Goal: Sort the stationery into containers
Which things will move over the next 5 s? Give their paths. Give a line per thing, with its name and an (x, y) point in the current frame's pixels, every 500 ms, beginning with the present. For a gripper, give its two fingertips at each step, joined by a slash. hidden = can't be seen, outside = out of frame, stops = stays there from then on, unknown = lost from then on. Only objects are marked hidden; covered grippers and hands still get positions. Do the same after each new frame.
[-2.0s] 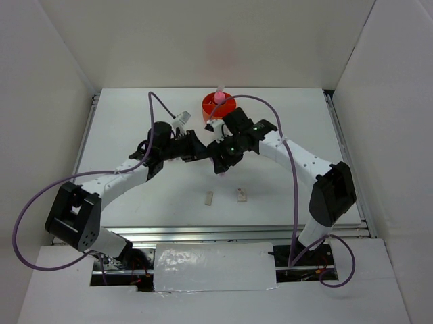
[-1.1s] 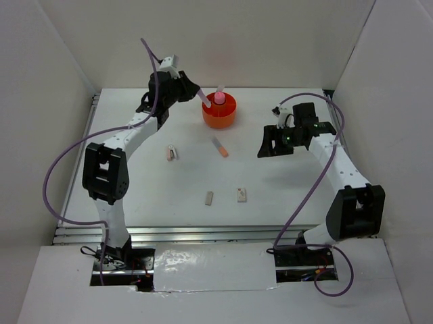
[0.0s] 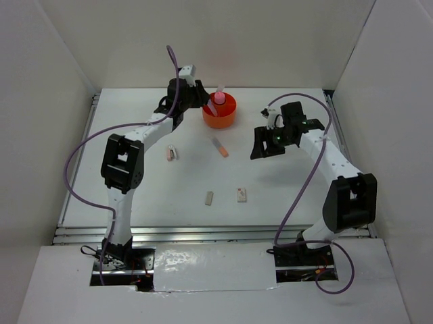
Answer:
orange highlighter: (220, 147) (220, 147) (220, 147) (220, 147) (222, 150) (230, 159) (247, 163) (243, 165) (240, 167) (240, 170) (232, 148)
robot's left gripper: (202, 96)/(209, 95) (184, 83)/(196, 82) (156, 91)/(170, 90) (151, 94)/(165, 94) (147, 98)/(161, 97) (173, 113)/(182, 134) (231, 174)/(222, 190) (244, 167)/(235, 180) (243, 168)/(235, 178) (242, 172)/(238, 176) (237, 129)/(238, 135)
robot's right gripper: (251, 158)/(263, 156) (236, 151)/(247, 147) (215, 147)/(226, 142) (213, 143)/(221, 139) (214, 145)/(218, 143) (222, 146)/(226, 144) (242, 155)/(247, 156) (238, 159)/(243, 161) (234, 160)/(239, 162) (232, 159)/(241, 164) (264, 136)/(276, 145)

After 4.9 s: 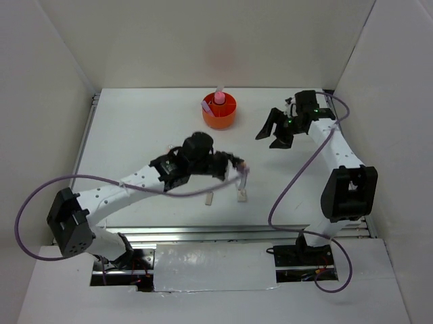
orange highlighter: (244, 176) (211, 98) (208, 97) (207, 98) (209, 104) (210, 107) stops
narrow grey eraser: (209, 198) (209, 198) (209, 198) (209, 198) (209, 198) (209, 198) (209, 198) (209, 198) (211, 191) (226, 130) hidden
robot's left gripper: (243, 160)/(242, 166) (208, 89)/(212, 91) (202, 86)/(206, 87) (204, 90)/(208, 90) (205, 92)/(210, 93) (197, 83)/(208, 84) (136, 91)/(159, 95) (126, 129)/(149, 130) (129, 133)/(151, 133) (141, 124)/(162, 130) (150, 118)/(169, 126)
robot's right gripper: (256, 139)/(269, 146) (270, 137)/(281, 146) (272, 138)/(282, 146) (271, 140)/(281, 148) (270, 141)/(280, 150) (262, 144)/(272, 148) (214, 187)/(225, 183) (204, 199)/(213, 196) (208, 199)/(210, 198) (228, 121)/(232, 121) (250, 81)/(252, 81)

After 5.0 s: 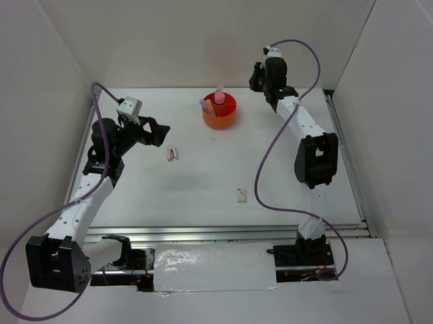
small white staple box: (242, 195) (242, 195) (242, 195) (242, 195) (242, 195) (242, 195) (242, 195) (240, 193) (237, 169) (236, 98) (229, 99)
robot's left gripper: (149, 118)/(169, 126) (152, 118)/(171, 126) (152, 119)/(171, 127) (153, 121)/(171, 128) (144, 115)/(164, 119) (134, 124)/(156, 125) (127, 133)/(150, 130) (127, 136)/(150, 132) (131, 138)/(153, 135) (135, 136)/(157, 133) (137, 135)/(158, 132)
robot's right gripper: (251, 81)/(254, 81) (237, 83)/(240, 83) (230, 92)/(233, 91) (226, 95)/(234, 95) (242, 105)/(250, 105) (242, 167)/(251, 167) (234, 188)/(246, 188) (234, 195)/(246, 194) (230, 169)/(235, 168) (235, 90)/(241, 90) (228, 95)/(233, 93)

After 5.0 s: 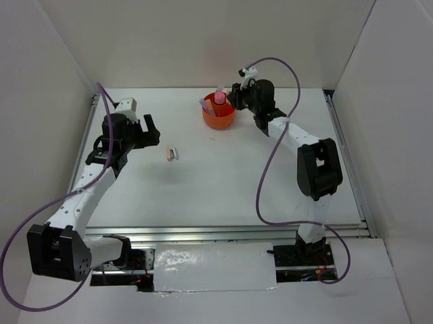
small white staple box: (229, 99) (227, 105) (227, 108) (225, 114) stops
robot's left gripper: (137, 135)/(159, 132) (140, 136)/(161, 135) (140, 136)/(161, 135) (140, 135)/(161, 134) (149, 150)/(166, 149) (156, 153)/(170, 152) (161, 154)/(172, 153) (164, 156)/(172, 155) (164, 156)/(172, 155) stops
robot's right gripper: (228, 96)/(233, 94) (225, 103)/(230, 100) (225, 106)/(230, 104) (223, 111)/(235, 104) (241, 113)/(252, 108) (247, 142)/(256, 139) (247, 143)/(256, 140) stops

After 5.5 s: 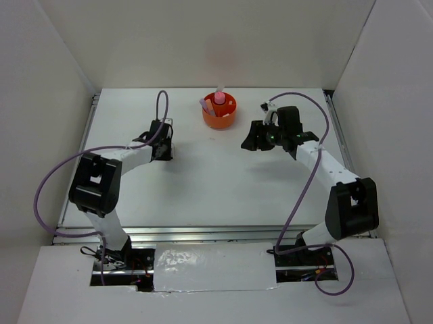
pink mini stapler: (170, 152) (192, 144) (203, 147) (206, 150) (207, 151) (207, 151) (211, 151) (215, 152) (214, 155) (214, 155) (214, 137)
robot's left gripper: (165, 156)/(168, 156) (185, 143)/(188, 145) (195, 153)/(199, 155) (197, 154)/(201, 156) (199, 154)/(203, 156) (200, 156)/(204, 158) (182, 137)/(194, 141) (205, 151)/(209, 153) (209, 154)/(211, 156) (210, 155)/(212, 156) (203, 139)/(207, 142)
robot's right gripper: (242, 145)/(251, 145) (227, 145)/(235, 150) (217, 149)/(224, 151) (211, 145)/(220, 147) (209, 148)/(215, 150) (208, 148)/(211, 150) (217, 151)/(219, 152) (218, 148)/(217, 149) (216, 150)/(215, 150) (216, 151)/(215, 150) (237, 126)/(240, 125)

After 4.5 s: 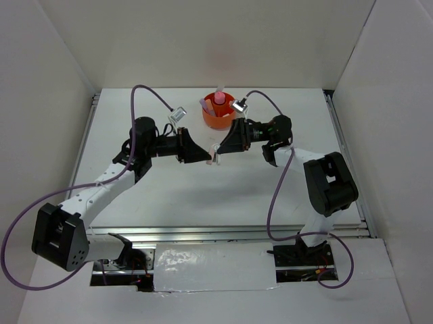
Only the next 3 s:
pink mini stapler: (214, 155) (214, 136) (216, 117) hidden hidden hidden hidden
robot's left gripper: (210, 155)/(212, 156) (203, 137)/(207, 140) (217, 105)/(221, 109) (221, 103)/(225, 108) (223, 108)/(227, 113) (223, 108)/(227, 112) (221, 100)/(229, 109)
robot's right gripper: (216, 151)/(215, 150) (240, 126)/(245, 125) (274, 149)/(283, 147) (279, 151)/(287, 151) stops

